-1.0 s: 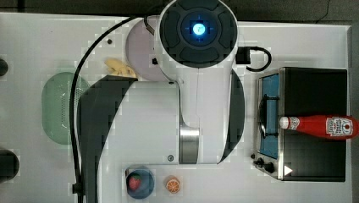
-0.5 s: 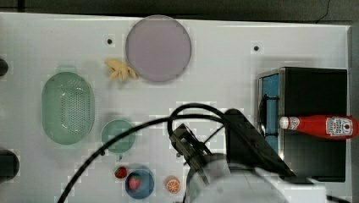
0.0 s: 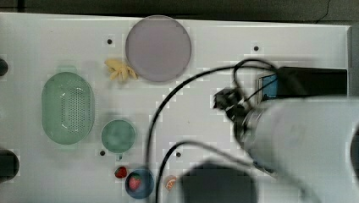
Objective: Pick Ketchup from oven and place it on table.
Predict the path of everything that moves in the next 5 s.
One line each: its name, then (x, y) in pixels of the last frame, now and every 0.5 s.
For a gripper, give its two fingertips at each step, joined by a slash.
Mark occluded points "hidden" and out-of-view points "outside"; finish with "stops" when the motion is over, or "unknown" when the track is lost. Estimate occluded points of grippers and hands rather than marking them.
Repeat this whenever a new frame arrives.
red ketchup bottle: hidden (323, 126) (323, 126) (325, 124) (328, 122) hidden hidden hidden (201, 105) (198, 104) (193, 102)
gripper: (247, 146)/(224, 109) (299, 140)/(290, 107) (338, 134)/(335, 101) (324, 136)/(322, 107) (333, 142)/(335, 117) (334, 129)/(334, 106) (277, 96)/(270, 73) (169, 87)/(152, 71) (187, 117)/(175, 103) (197, 119)/(187, 105) (196, 118)/(181, 99)

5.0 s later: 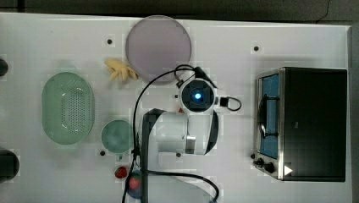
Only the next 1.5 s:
gripper: (198, 113)/(183, 94) (201, 95)/(184, 73) (203, 81)/(180, 53) (212, 104)/(188, 73)

